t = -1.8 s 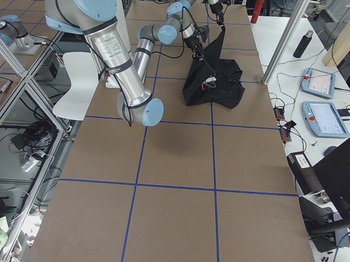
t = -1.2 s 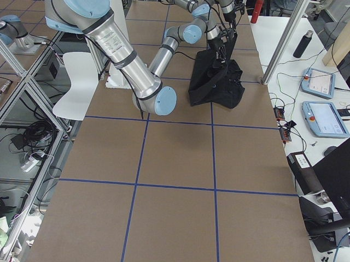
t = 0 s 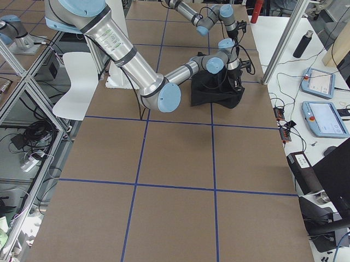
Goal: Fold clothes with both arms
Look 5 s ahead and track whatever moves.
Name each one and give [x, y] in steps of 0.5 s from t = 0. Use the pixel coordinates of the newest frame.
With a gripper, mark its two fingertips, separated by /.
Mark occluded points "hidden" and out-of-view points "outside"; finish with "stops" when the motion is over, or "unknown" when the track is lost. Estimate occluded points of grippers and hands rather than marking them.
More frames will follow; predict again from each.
black T-shirt: [217, 81] [218, 81] [218, 81] [218, 81] [218, 81] [218, 81] [218, 81] [218, 81] [218, 81] [217, 79] [221, 74]
robot's left gripper: [237, 49]/[237, 49] [237, 50]/[237, 50] [240, 44]/[238, 50] [228, 39]/[225, 46] [213, 50]/[209, 55] [206, 52]/[202, 57] [201, 51]/[198, 55] [199, 54]/[197, 57] [199, 55]/[198, 56] [201, 52]/[201, 52] [219, 39]/[219, 39]
robot's right gripper: [241, 93]/[241, 94] [243, 100]/[243, 101] [243, 95]/[244, 102] [238, 87]/[240, 97] [233, 86]/[235, 96] stops

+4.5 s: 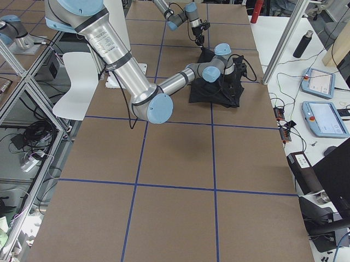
black T-shirt: [217, 79] [221, 74] [225, 69] [230, 65] [228, 64] [227, 64] [227, 64] [227, 64] [227, 64] [227, 64] [224, 67]
robot's left gripper: [201, 51]/[201, 52] [221, 38]/[221, 38] [239, 37]/[239, 37] [240, 31]/[237, 35] [235, 27]/[231, 33] stops
robot's right gripper: [232, 87]/[234, 97] [230, 86]/[232, 96] [229, 84]/[230, 94] [229, 76]/[230, 86] [234, 67]/[234, 76] [233, 70]/[233, 79] [230, 74]/[230, 82] [229, 76]/[229, 83] [228, 78]/[228, 82] [228, 77]/[228, 77] [226, 75]/[226, 75]

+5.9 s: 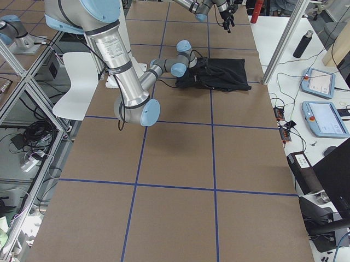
robot's right gripper: [200, 82]/[200, 82] [200, 82]/[200, 84] [201, 65]/[201, 74] [200, 64]/[201, 71] [198, 69]/[199, 75] [196, 70]/[198, 76] [196, 74]/[197, 75] [197, 74]/[197, 74] [202, 76]/[202, 76] [195, 86]/[195, 86] [190, 90]/[190, 90]

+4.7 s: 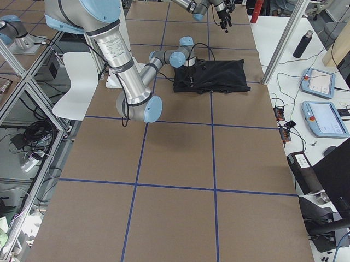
robot's left gripper: [231, 27]/[227, 33] [230, 27]/[227, 33] [230, 28]/[227, 33] [230, 27]/[227, 33] [225, 29]/[223, 33] [224, 31]/[221, 35] stops
robot's right gripper: [192, 88]/[192, 88] [190, 90]/[190, 91] [192, 87]/[193, 90] [195, 77]/[196, 85] [191, 75]/[191, 83] [188, 79]/[187, 85] [183, 78]/[181, 84] [181, 80]/[179, 85] [181, 82]/[181, 82] [182, 84]/[182, 84] [178, 92]/[178, 92]

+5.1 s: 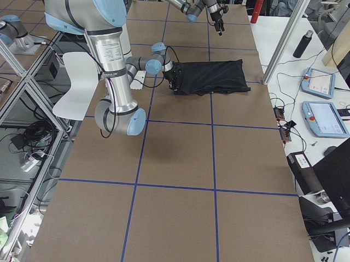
robot's left gripper: [223, 32]/[221, 36] [223, 32]/[220, 35] [214, 34]/[212, 37] [193, 43]/[192, 46] [178, 54]/[178, 57] [172, 60]/[172, 64] [171, 63]/[171, 66] stops
robot's right gripper: [178, 93]/[178, 93] [181, 87]/[180, 90] [183, 77]/[182, 86] [182, 76]/[182, 86] [181, 79]/[182, 89] [182, 79]/[182, 89] [182, 79]/[182, 89] [182, 79]/[182, 89] [182, 80]/[182, 90] [188, 79]/[186, 89] [189, 80]/[185, 89]

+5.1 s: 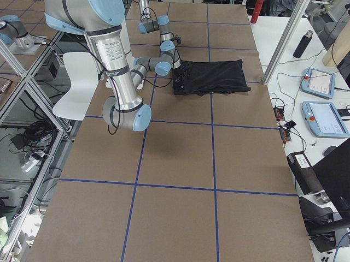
black T-shirt: [210, 77] [210, 77] [210, 77] [210, 77] [209, 77] [203, 76] [197, 75] [193, 74] [194, 73] stops
robot's left gripper: [172, 66]/[172, 66] [172, 66]/[172, 66] [172, 66]/[172, 66] [172, 66]/[172, 66] [171, 65]/[171, 66] [171, 65]/[171, 65] [169, 58]/[169, 58] [164, 47]/[164, 47] [167, 45]/[167, 45] [183, 44]/[183, 44] [199, 40]/[199, 40]
robot's right gripper: [188, 80]/[184, 89] [183, 82]/[179, 90] [181, 83]/[177, 91] [181, 85]/[178, 91] [180, 87]/[180, 88] [182, 84]/[182, 85] [178, 79]/[178, 79] [162, 68]/[162, 68] [164, 62]/[164, 63] [178, 59]/[178, 60] [190, 58]/[190, 58]

